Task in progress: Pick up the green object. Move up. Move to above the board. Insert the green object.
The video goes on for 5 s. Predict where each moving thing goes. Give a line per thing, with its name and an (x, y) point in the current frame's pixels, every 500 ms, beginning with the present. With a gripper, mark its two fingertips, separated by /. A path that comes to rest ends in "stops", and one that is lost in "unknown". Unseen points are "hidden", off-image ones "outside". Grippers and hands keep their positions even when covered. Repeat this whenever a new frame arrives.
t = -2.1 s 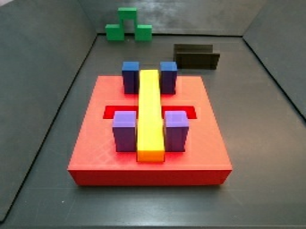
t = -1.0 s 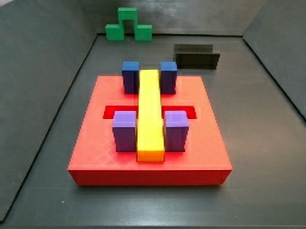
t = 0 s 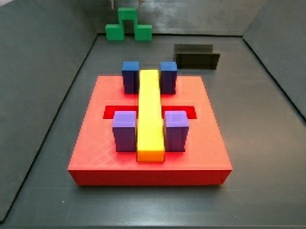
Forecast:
gripper: (138, 10)/(114, 8) (138, 16)/(115, 13) (133, 18)/(122, 17) (133, 17)/(122, 16) (131, 16)/(120, 15) (130, 14)/(120, 13) outside outside outside outside outside

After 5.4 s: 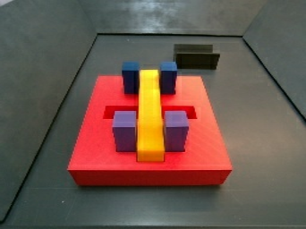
green arch-shaped block: hidden (144, 1) (149, 24) (157, 63) (161, 73) (156, 76) (151, 79) (149, 83) (149, 90) (148, 93) (152, 98)
gripper: outside outside (163, 4)/(134, 3) (171, 54)/(145, 54) (173, 62)/(148, 61) (169, 64)/(145, 63) (161, 64)/(137, 63) (161, 76)/(137, 75) (160, 79)/(137, 78) (159, 82)/(136, 82) (163, 89)/(140, 89)

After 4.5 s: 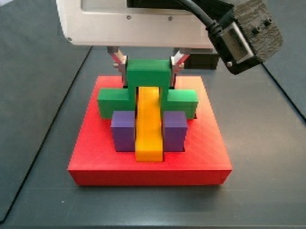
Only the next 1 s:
green arch-shaped block: (148, 93) (152, 98) (151, 108)
gripper: (159, 82)/(136, 82) (163, 89)/(140, 89) (162, 100)/(141, 100)

